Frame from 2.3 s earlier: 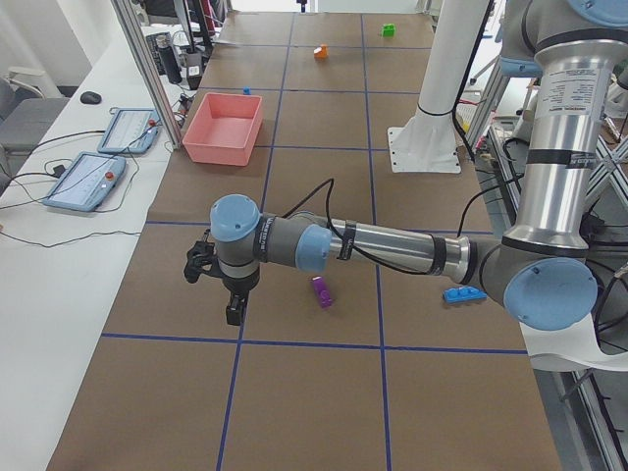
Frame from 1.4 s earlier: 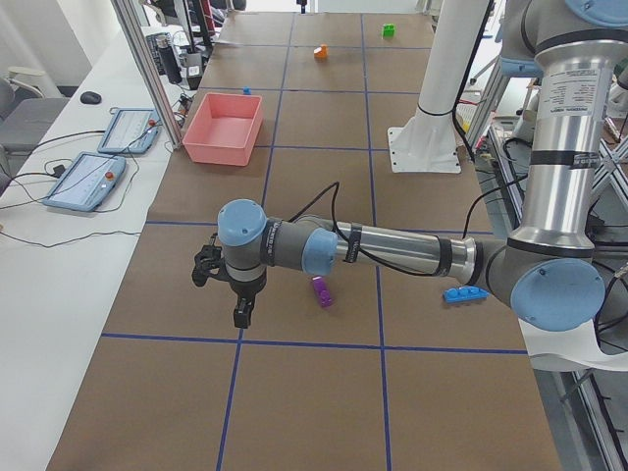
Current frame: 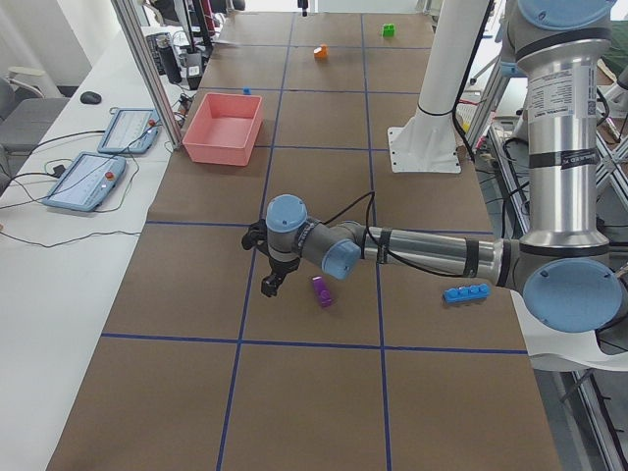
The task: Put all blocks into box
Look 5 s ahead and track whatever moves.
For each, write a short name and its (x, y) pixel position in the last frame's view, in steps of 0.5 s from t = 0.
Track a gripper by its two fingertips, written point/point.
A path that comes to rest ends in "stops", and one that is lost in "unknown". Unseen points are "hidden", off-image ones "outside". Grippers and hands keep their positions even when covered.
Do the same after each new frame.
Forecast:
purple block: (322, 291) (322, 291) (322, 291) (321, 292) (321, 292) (320, 292) (305, 257) (281, 195) (255, 132) (238, 134) (224, 135)
robot's left gripper: (273, 293)/(292, 270) (281, 288)/(306, 272) (298, 292)/(325, 280) (307, 299)/(333, 286) (309, 304)/(333, 292) (314, 301)/(326, 295) (307, 266)/(314, 259) (275, 193)/(280, 185) (264, 134)/(266, 127) (249, 121)/(251, 114) (236, 125)/(240, 113)
robot's right gripper: (306, 18)/(301, 10) (306, 18)/(301, 10) (306, 19)/(301, 11) (306, 20)/(301, 12) (306, 20)/(301, 12) (306, 20)/(302, 12) (306, 20)/(301, 13) (304, 22)/(298, 15) (303, 28)/(297, 21) (297, 36)/(291, 29) (286, 58)/(282, 51)

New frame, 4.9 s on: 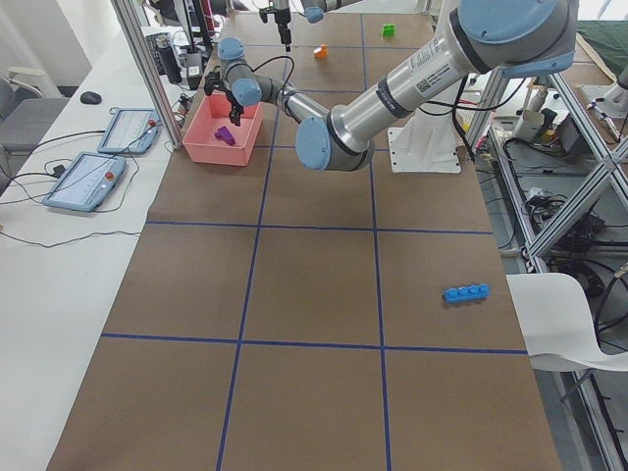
small blue block: hidden hidden hidden hidden hidden hidden hidden hidden (234, 100) (240, 111) (242, 118)
robot's left gripper: (238, 125)/(241, 115) (235, 116)/(240, 96) (244, 133)/(249, 112) (247, 143)/(252, 122) (248, 143)/(252, 122) (247, 144)/(252, 122) (248, 153)/(253, 132) (257, 174)/(264, 152) (268, 181)/(273, 159) (281, 185)/(285, 163) (293, 193)/(296, 171)
robot's right gripper: (289, 53)/(284, 46) (273, 72)/(272, 64) (255, 85)/(256, 75) (244, 93)/(247, 81) (243, 99)/(246, 88) (244, 95)/(245, 91) (236, 70)/(238, 66) (234, 90)/(238, 86) (227, 101)/(232, 95) (234, 87)/(242, 79) (261, 59)/(267, 52)

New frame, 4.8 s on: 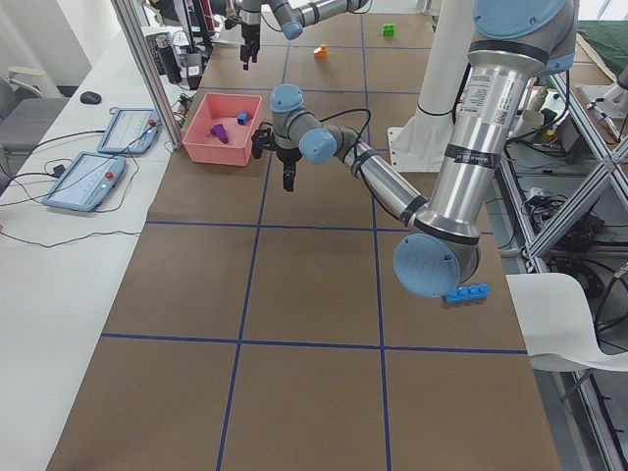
orange block: (320, 52) (320, 52) (320, 52) (318, 53) (312, 55) (306, 57) (278, 61) (256, 74) (244, 96) (239, 110) (240, 118)
robot's left gripper: (289, 190)/(292, 168) (296, 194)/(297, 172) (298, 195)/(299, 173) (300, 198)/(300, 176) (307, 206)/(307, 184) (331, 215)/(330, 193) (339, 226)/(340, 204) (350, 253)/(351, 229) (368, 271)/(367, 245) (383, 276)/(380, 250) (401, 277)/(395, 254)
robot's right gripper: (246, 71)/(254, 64) (282, 50)/(287, 42) (310, 47)/(313, 37) (316, 53)/(319, 43) (320, 59)/(322, 49) (310, 60)/(311, 56) (274, 59)/(276, 55) (243, 75)/(247, 71) (232, 100)/(236, 96) (235, 114)/(239, 108) (230, 113)/(240, 102)

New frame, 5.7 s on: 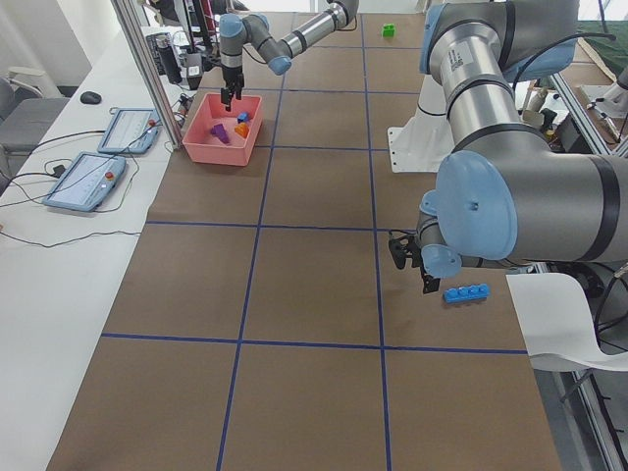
long blue block: (466, 293) (466, 293) (466, 293) (465, 290) (461, 282) (444, 253) (426, 224) (399, 197) (358, 172) (299, 145) (258, 128)
robot's left gripper: (424, 291)/(415, 267) (447, 293)/(435, 270) (455, 299)/(443, 277) (454, 295)/(449, 286) (453, 285)/(449, 277) (446, 254)/(441, 247) (421, 225)/(417, 217) (392, 204)/(389, 196) (348, 177)/(345, 170) (290, 154)/(287, 147) (237, 123)/(233, 117)
robot's right gripper: (229, 111)/(238, 100) (218, 89)/(229, 81) (227, 64)/(237, 56) (252, 43)/(258, 33) (263, 35)/(268, 25) (286, 31)/(290, 21) (305, 25)/(307, 13) (324, 20)/(324, 9) (339, 20)/(338, 9) (354, 18)/(353, 8) (372, 18)/(371, 9)

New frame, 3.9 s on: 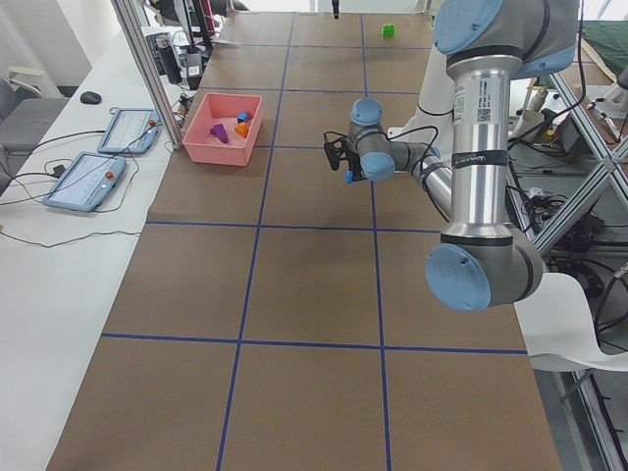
long blue block: (364, 175) (305, 148) (260, 128) (241, 122) (221, 116) (218, 124) (224, 135) (230, 143) stops
robot's left gripper: (353, 179)/(350, 172) (297, 157)/(294, 150) (241, 125)/(237, 119) (217, 116)/(212, 111) (214, 122)/(209, 117) (212, 124)/(207, 119) (214, 118)/(201, 102) (215, 112)/(201, 95) (217, 110)/(202, 92) stops
robot's right gripper: (338, 20)/(337, 9) (353, 18)/(352, 8) (370, 18)/(369, 9) (380, 19)/(380, 10) (383, 22)/(384, 14) (387, 25)/(388, 17) (388, 25)/(388, 18) (389, 26)/(387, 19) (388, 28)/(386, 22) (385, 30)/(385, 24) (382, 32)/(383, 26)

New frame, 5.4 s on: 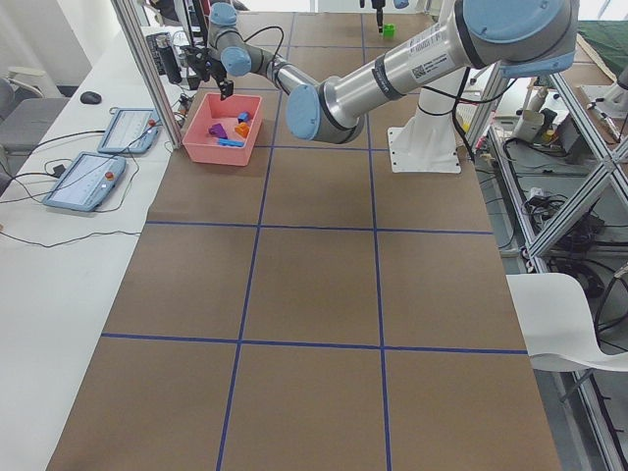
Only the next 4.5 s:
green block: (388, 30) (388, 30) (378, 31) (362, 33) (347, 34) (315, 38) (281, 41) (259, 64) hidden hidden
robot's left gripper: (222, 100)/(207, 83) (223, 98)/(208, 80) (222, 97)/(208, 80) (219, 95)/(205, 78) (214, 108)/(202, 90) (215, 152)/(211, 131) (223, 160)/(222, 140) (226, 160)/(225, 140) (227, 162)/(228, 142) (235, 183)/(239, 162)
robot's right gripper: (382, 34)/(382, 29) (387, 36)/(386, 31) (390, 36)/(390, 33) (386, 36)/(386, 34) (350, 39)/(351, 37) (313, 39)/(314, 38) (282, 46)/(284, 44) (254, 75)/(257, 71) (235, 100)/(238, 97) (229, 94)/(236, 86)

